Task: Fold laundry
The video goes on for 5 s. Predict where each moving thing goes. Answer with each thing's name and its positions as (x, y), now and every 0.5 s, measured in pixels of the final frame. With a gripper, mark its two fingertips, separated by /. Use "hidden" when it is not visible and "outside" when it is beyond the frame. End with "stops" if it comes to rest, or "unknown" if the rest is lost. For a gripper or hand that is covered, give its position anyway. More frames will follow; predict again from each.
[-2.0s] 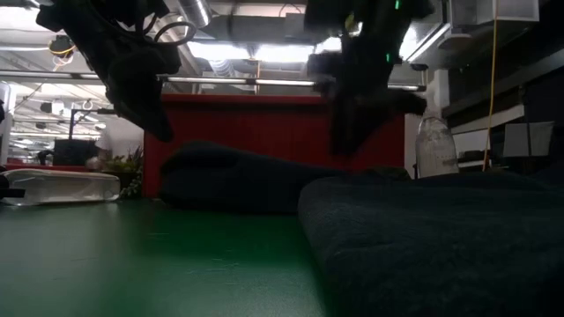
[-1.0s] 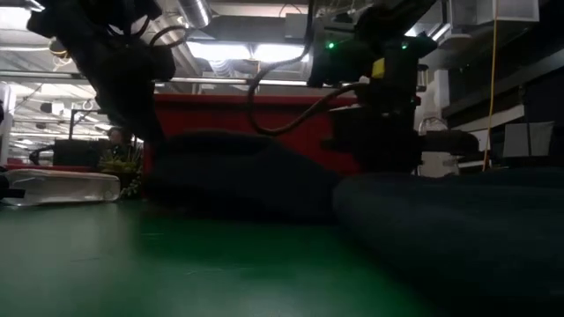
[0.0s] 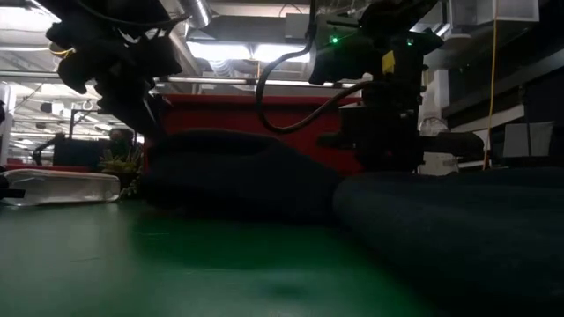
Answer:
left gripper: (157, 147)/(167, 141) (152, 162)/(171, 149) (167, 162)/(173, 158) (167, 162)/(173, 158) (167, 162)/(173, 158) (168, 162)/(173, 158) (168, 162)/(174, 158) (171, 162)/(177, 157) (173, 161)/(178, 157) (176, 162)/(181, 158) (181, 164)/(186, 159)
right gripper: (382, 203)/(391, 203) (382, 203)/(391, 203) (368, 194)/(376, 194) (326, 139)/(339, 139) (213, 105)/(226, 108) (170, 125)/(183, 132) (194, 167)/(211, 175) (193, 159)/(210, 166) (185, 162)/(203, 170) (192, 188)/(210, 195) (197, 197)/(214, 204)

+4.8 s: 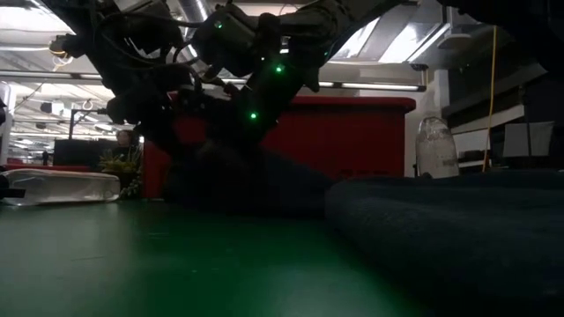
right gripper: (195, 196)/(211, 203) (201, 197)/(217, 204) (204, 201)/(219, 206) (185, 202)/(204, 205) (178, 191)/(197, 199) (176, 191)/(194, 200) (175, 195)/(190, 204) (172, 202)/(183, 208) (161, 199)/(169, 202) (147, 187)/(157, 190) (136, 175)/(146, 179)

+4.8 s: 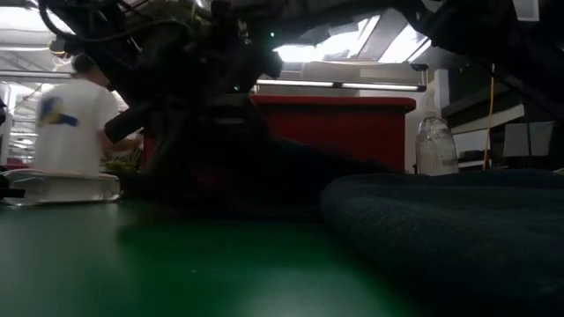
dark blue garment: (394, 217) (393, 219) (393, 219) (393, 219) (393, 219) (394, 220) (405, 220) (417, 222) stops
left gripper: (176, 165)/(182, 160) (173, 165)/(180, 160) (170, 157)/(178, 151) (164, 133)/(172, 128) (151, 128)/(160, 124) (133, 162)/(143, 158) (119, 214)/(128, 211) (99, 211)/(110, 210) (168, 173)/(177, 169) (178, 187)/(188, 180) (187, 201)/(199, 191)
right gripper: (139, 180)/(149, 183) (131, 168)/(142, 173) (149, 139)/(161, 144) (219, 113)/(232, 115) (287, 138)/(301, 139) (323, 176)/(335, 177) (354, 198)/(365, 199) (379, 201)/(389, 201) stops

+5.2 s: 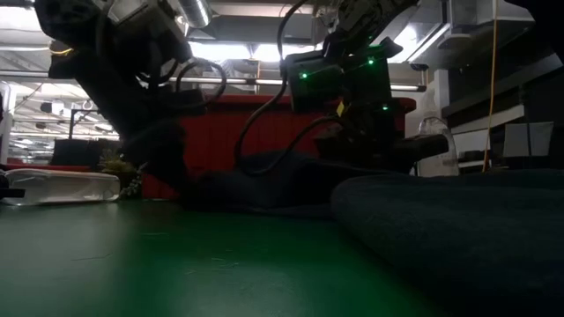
dark blue garment: (414, 222) (396, 223) (361, 222) (358, 222) (354, 222) (339, 221) (332, 216) (337, 221) stops
left gripper: (189, 203)/(199, 195) (121, 209)/(133, 203) (22, 212)/(38, 210) (11, 212)/(26, 210) (0, 211)/(13, 209) (0, 201)/(12, 198) (4, 141)/(19, 139) outside outside outside outside
right gripper: (375, 200)/(385, 200) (347, 188)/(360, 188) (345, 181)/(358, 181) (348, 176)/(366, 177) (351, 171)/(375, 173) (344, 171)/(363, 173) (289, 166)/(300, 166) (274, 173)/(286, 174) (270, 185)/(282, 188) (274, 192)/(286, 194) (283, 191)/(294, 193)

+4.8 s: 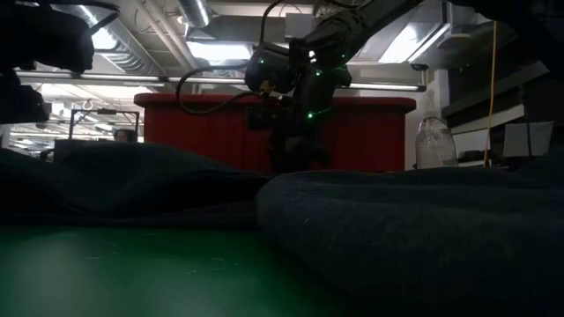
dark blue garment: (337, 221) (339, 223) (342, 225) (344, 226) (345, 226) (348, 227) (352, 229) (352, 229) (352, 229) (353, 229) (359, 230)
left gripper: outside outside (38, 150)/(48, 147) (37, 150)/(47, 148) (36, 156)/(47, 154) (25, 182)/(38, 180) (9, 207)/(23, 205) (4, 183)/(28, 185) (59, 174)/(77, 174) (91, 187)/(102, 186) (86, 197)/(97, 196)
right gripper: (276, 195)/(288, 197) (293, 184)/(304, 186) (309, 179)/(319, 180) (324, 183)/(334, 184) (326, 178)/(337, 179) (324, 178)/(335, 179) (339, 194)/(351, 195) (316, 166)/(328, 168) (292, 159)/(302, 161) (289, 183)/(298, 185) (304, 198)/(315, 199)

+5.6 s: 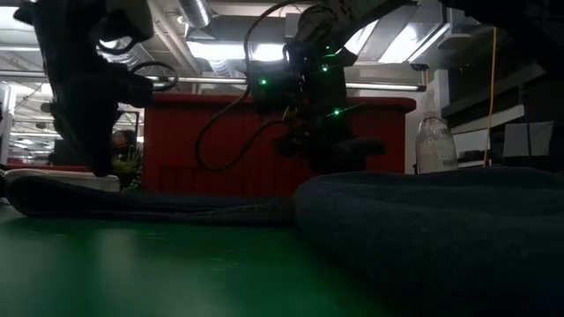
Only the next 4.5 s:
dark blue garment: (374, 229) (374, 229) (374, 229) (374, 229) (374, 229) (374, 229) (363, 225) (349, 222) stops
left gripper: (98, 177)/(108, 175) (89, 175)/(98, 173) (82, 183)/(101, 181) (75, 191)/(105, 189) (68, 196)/(101, 193) (80, 195)/(97, 193) (84, 163)/(98, 161) (85, 139)/(97, 136) (103, 123)/(115, 118) (120, 116)/(131, 110)
right gripper: (332, 199)/(344, 200) (336, 162)/(349, 164) (361, 129)/(377, 131) (387, 96)/(405, 98) (426, 115)/(440, 120) (426, 146)/(439, 152) (424, 153)/(438, 159) (421, 153)/(435, 159) (406, 144)/(422, 143) (408, 131)/(443, 129)

